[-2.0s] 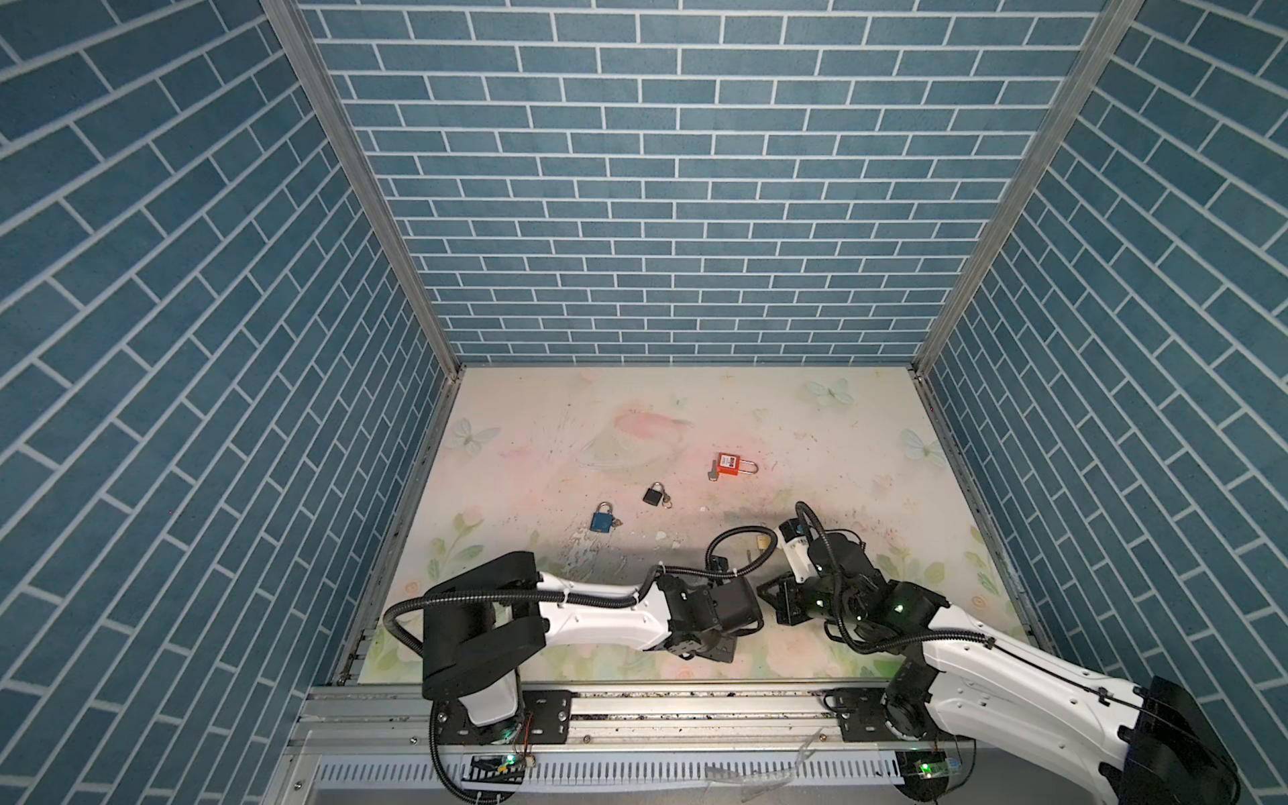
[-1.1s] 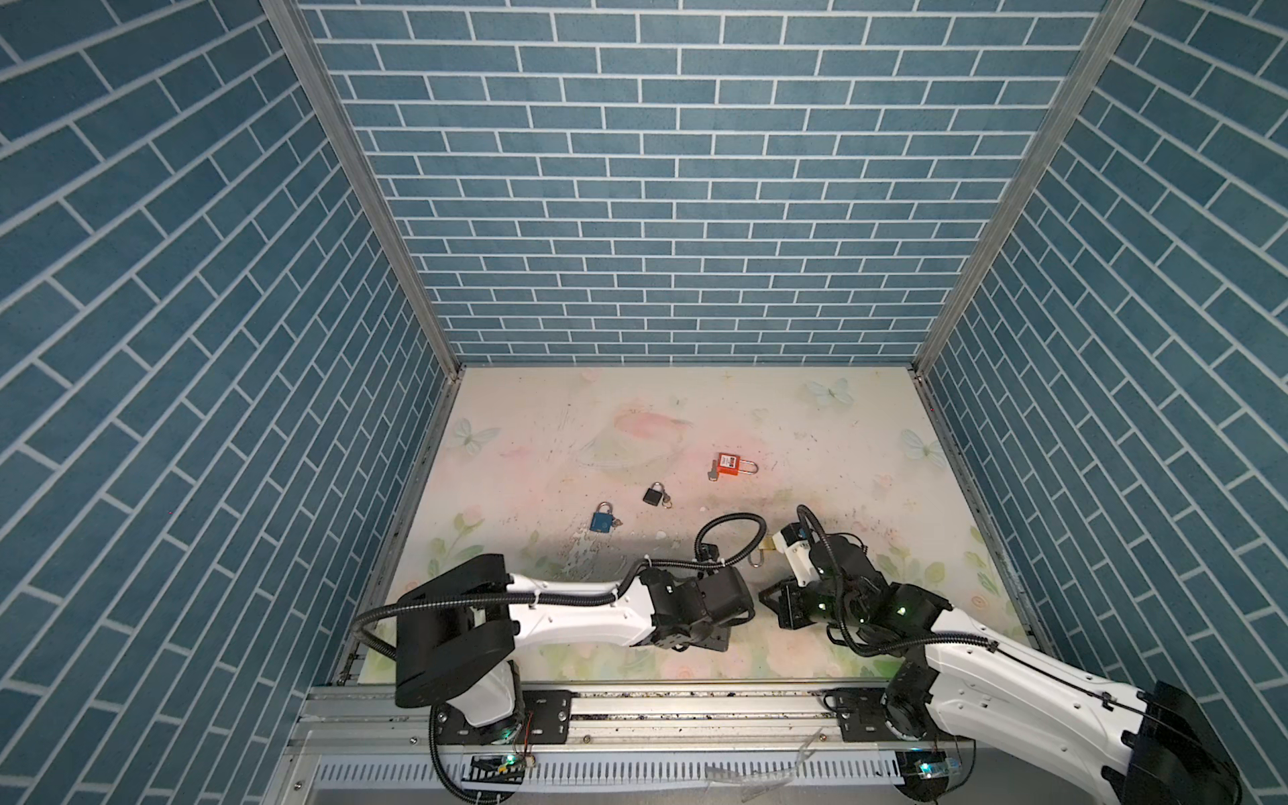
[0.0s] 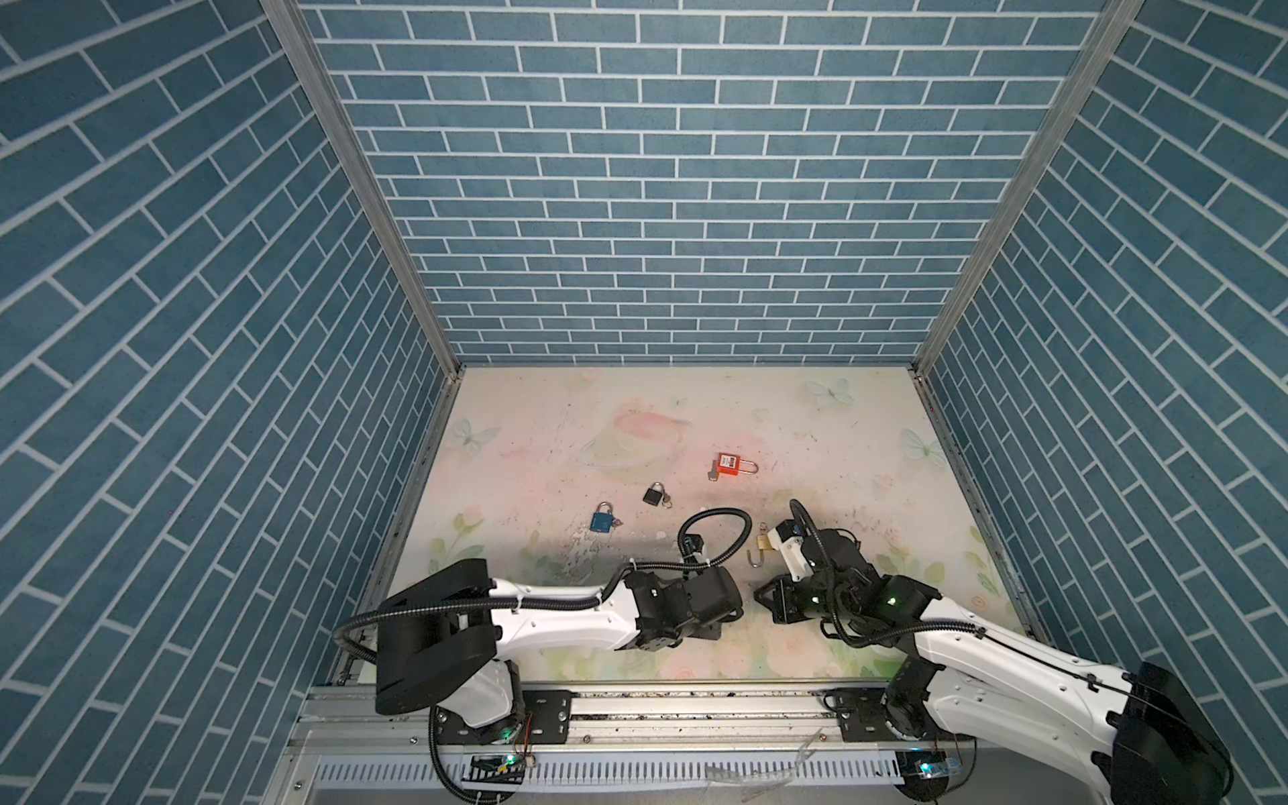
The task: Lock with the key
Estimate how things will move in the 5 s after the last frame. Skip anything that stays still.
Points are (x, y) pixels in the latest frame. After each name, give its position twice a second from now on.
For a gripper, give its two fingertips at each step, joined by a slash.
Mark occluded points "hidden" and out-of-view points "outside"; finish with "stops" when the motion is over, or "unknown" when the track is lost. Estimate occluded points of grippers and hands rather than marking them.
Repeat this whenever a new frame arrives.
robot's left gripper: (691, 606)/(717, 608) (693, 608)/(719, 611) (689, 621)/(714, 624) (680, 641)/(717, 643) (682, 664)/(723, 660) (694, 658)/(732, 649) (691, 643)/(727, 632) (697, 631)/(733, 622) (678, 606)/(717, 602) (623, 549)/(663, 543) (623, 553)/(663, 550)
robot's right gripper: (755, 596)/(756, 596) (756, 592)/(757, 592) (756, 592)/(756, 592) (756, 595)/(756, 594) (754, 594)/(754, 594) (753, 592)/(754, 592) (753, 595)/(753, 594) (752, 595)/(753, 595) (754, 609)/(754, 609) (738, 630)/(739, 630) (723, 630)/(724, 630)

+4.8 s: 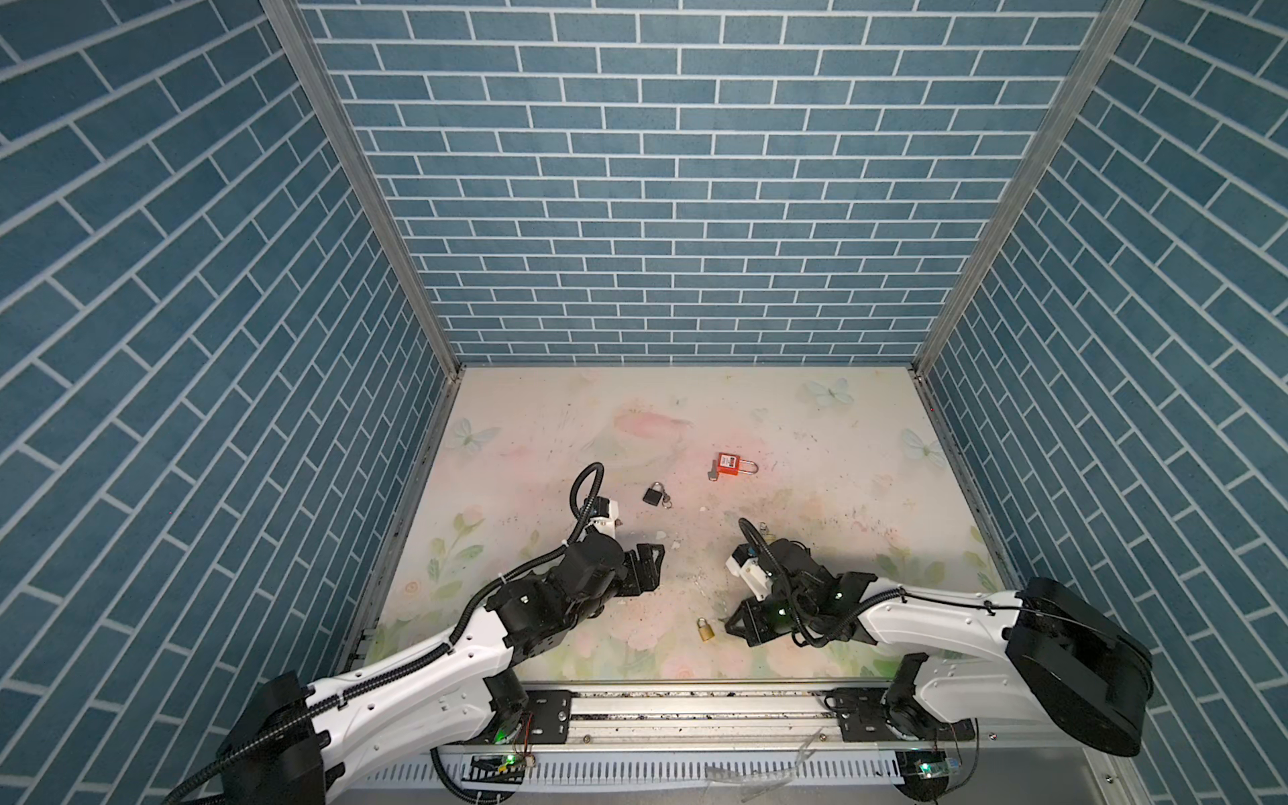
large brass padlock: (761, 547) (761, 547) (761, 547) (761, 547) (761, 547) (761, 547) (761, 547) (761, 547) (759, 545) (739, 547) (729, 542)
robot's left gripper: (622, 552)/(662, 549) (624, 553)/(664, 550) (624, 553)/(664, 550) (611, 550)/(651, 542) (645, 559)/(687, 557) (668, 557)/(712, 564) (661, 557)/(703, 571) (655, 557)/(696, 576) (652, 556)/(692, 577) (650, 553)/(690, 574) (639, 550)/(681, 567)
robot's right gripper: (727, 630)/(727, 630) (719, 630)/(721, 630) (712, 632)/(718, 630) (711, 584)/(730, 576) (778, 542)/(811, 544) (768, 538)/(798, 540) (754, 541)/(783, 540) (756, 547)/(781, 545) (757, 548)/(774, 550) (733, 546)/(749, 559) (710, 525)/(736, 549)

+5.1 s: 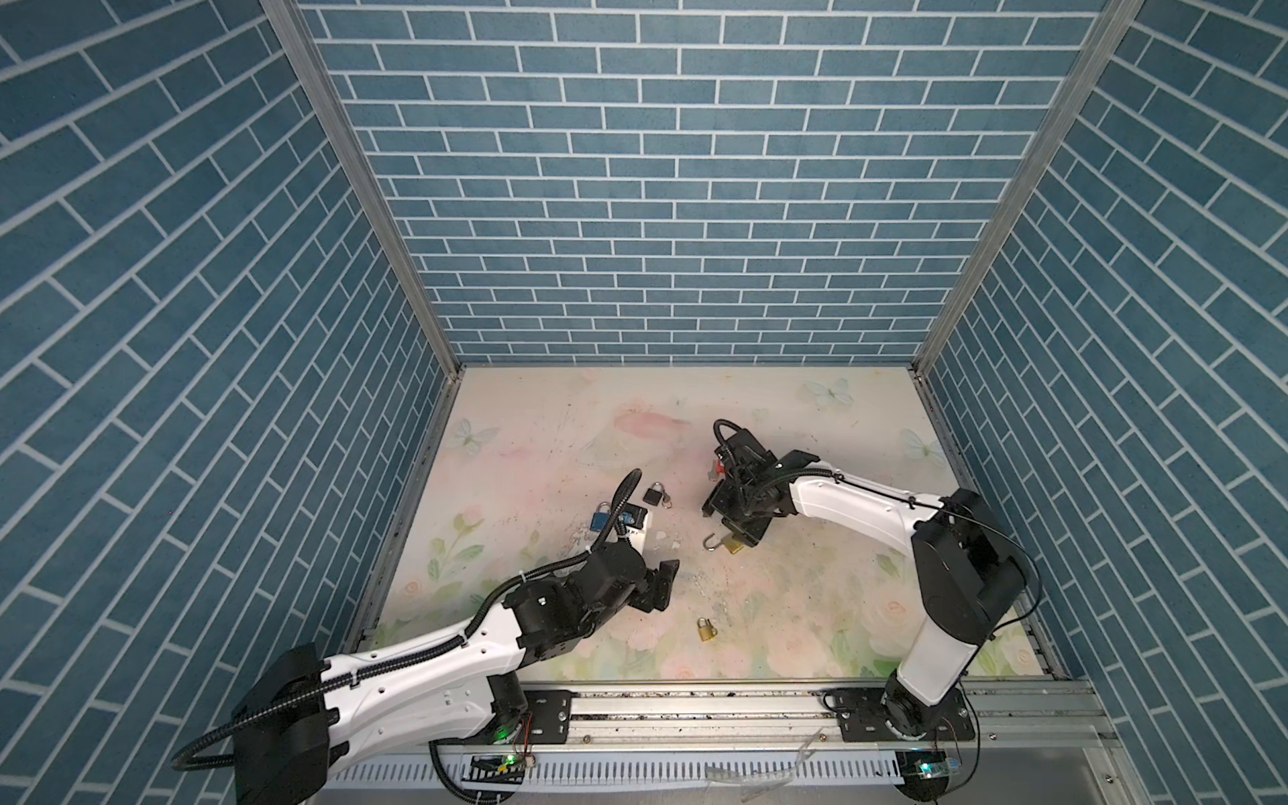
robot's left gripper: (635, 549)/(677, 564) (621, 552)/(664, 559) (621, 558)/(664, 562) (620, 563)/(663, 564) (614, 569)/(657, 567) (624, 563)/(668, 563) (626, 569)/(669, 566) (624, 569)/(668, 565) (620, 570)/(664, 567) stops
robot's right gripper: (705, 514)/(732, 535) (691, 510)/(719, 508) (704, 540)/(733, 535) (709, 559)/(738, 553) (708, 565)/(738, 561) (722, 547)/(751, 546) (721, 564)/(748, 563) (716, 555)/(743, 553) (709, 557)/(736, 552) (695, 569)/(722, 563) (688, 569)/(714, 563)

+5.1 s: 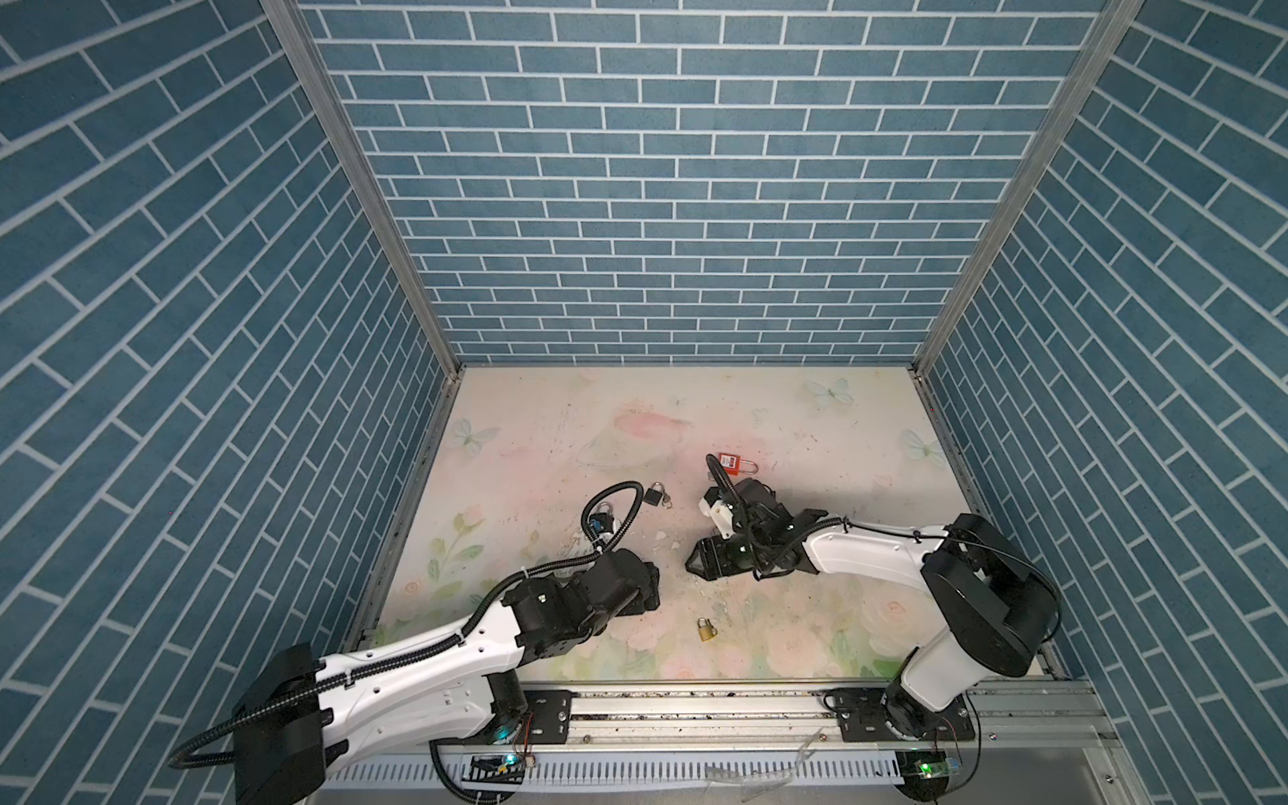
robot's left gripper: (613, 578)/(657, 573) (628, 571)/(670, 566) (685, 557)/(726, 552) (697, 565)/(729, 561) (696, 554)/(725, 551) (696, 555)/(724, 547) (703, 557)/(727, 545) (704, 558)/(719, 549) (703, 548)/(720, 546) (708, 523)/(723, 533) (736, 520)/(744, 537)
robot's right gripper: (686, 568)/(711, 562) (739, 514)/(768, 514) (806, 528)/(839, 537) (814, 536)/(844, 547) (809, 535)/(839, 545) (807, 535)/(836, 546) (804, 535)/(833, 545) (803, 534)/(831, 544) (801, 522)/(829, 531) (795, 497)/(817, 501) (763, 537)/(784, 535)

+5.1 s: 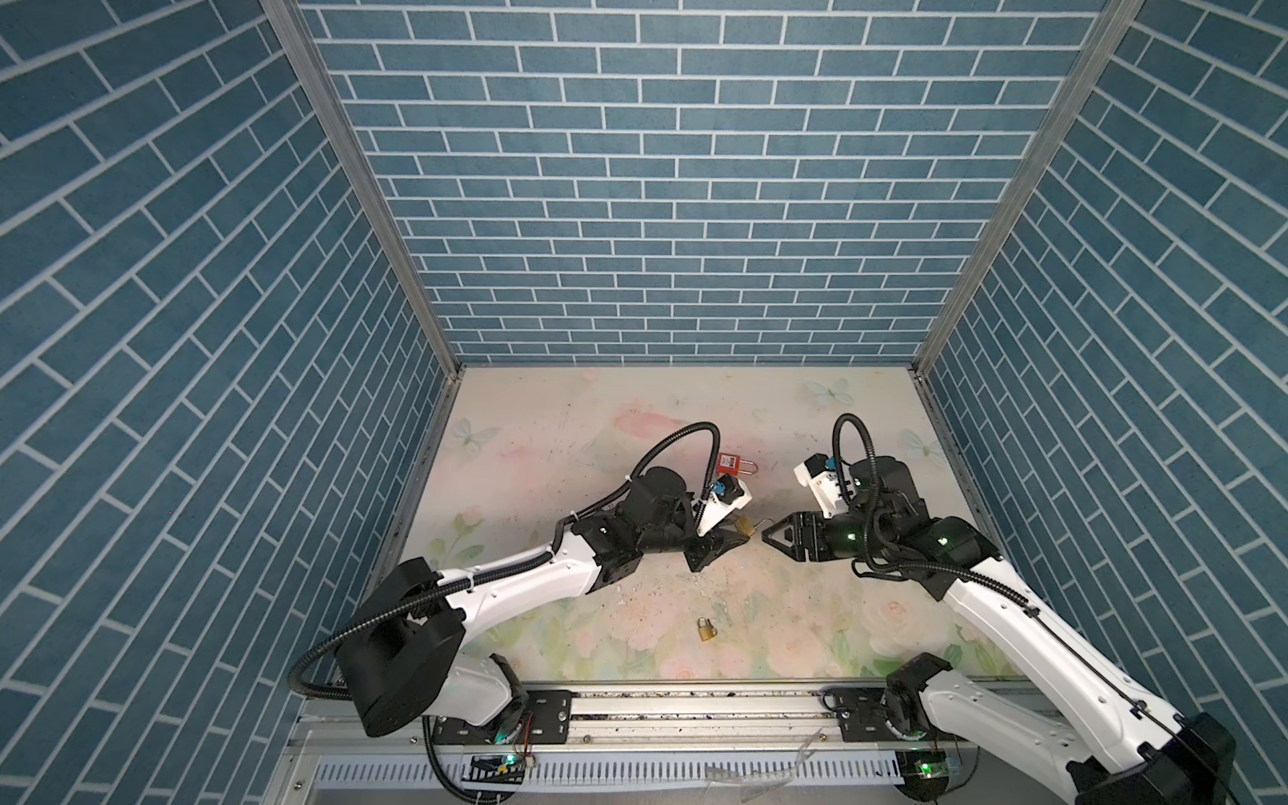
robot's left gripper: (738, 520)/(747, 538) (741, 523)/(748, 541) (739, 521)/(745, 540) (727, 527)/(730, 548) stops
robot's right gripper: (764, 535)/(785, 535) (772, 524)/(792, 523) (774, 508)/(795, 507) (763, 525)/(775, 524) (757, 527)/(764, 527) (754, 533)/(757, 533) (749, 535)/(750, 535) stops

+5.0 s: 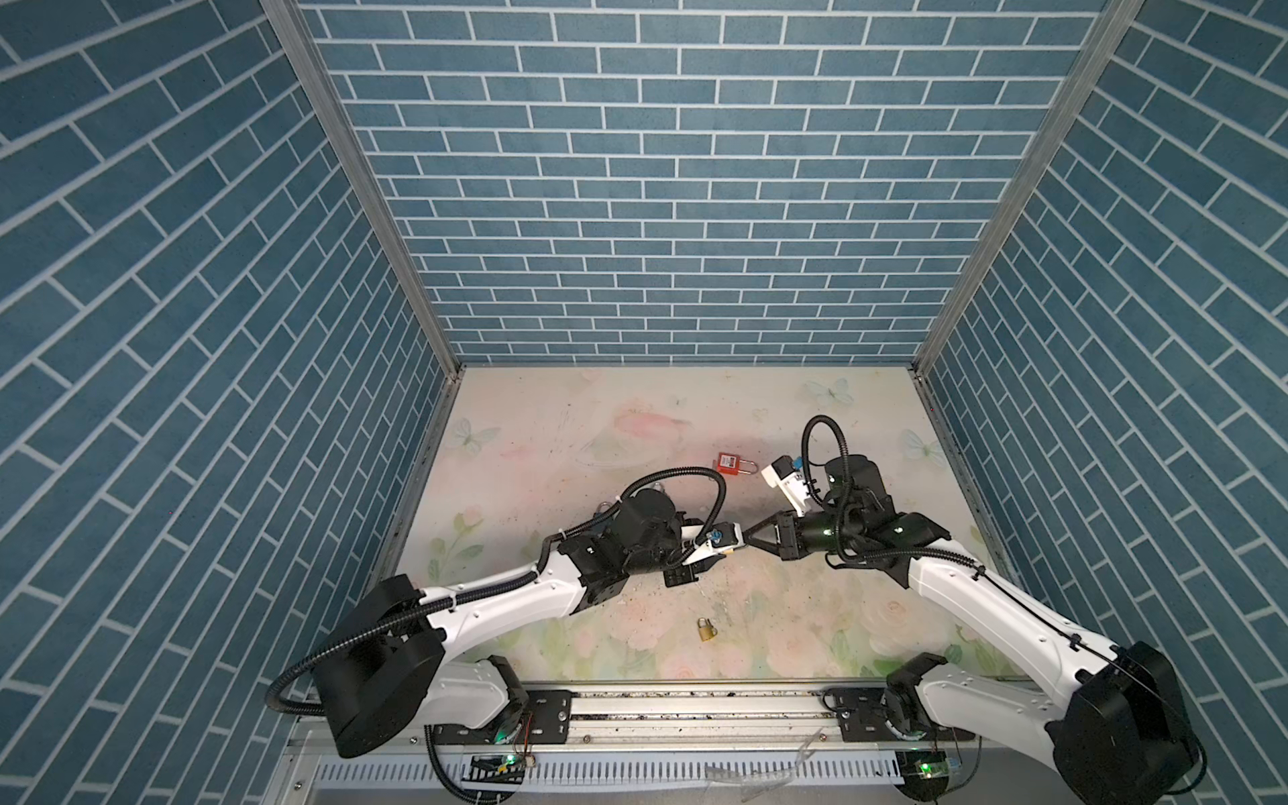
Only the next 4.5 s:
large brass padlock: (732, 539) (731, 541) (729, 541) (725, 540) (728, 536) (735, 527) (741, 524) (744, 520) (745, 518) (753, 500)
robot's left gripper: (721, 534)/(725, 554) (718, 535)/(723, 555) (715, 536)/(721, 555) (715, 532)/(721, 551) (718, 530)/(725, 549) (725, 516)/(734, 536) (736, 510)/(746, 529) (740, 507)/(750, 526) (738, 505)/(749, 525) (702, 497)/(719, 520)
robot's right gripper: (741, 540)/(742, 539) (735, 541)/(736, 541) (729, 541)/(730, 541) (726, 538)/(727, 538) (732, 532)/(733, 532) (751, 510)/(765, 506) (748, 517)/(764, 511) (741, 512)/(747, 509) (743, 511)/(745, 510) (757, 493)/(759, 491)

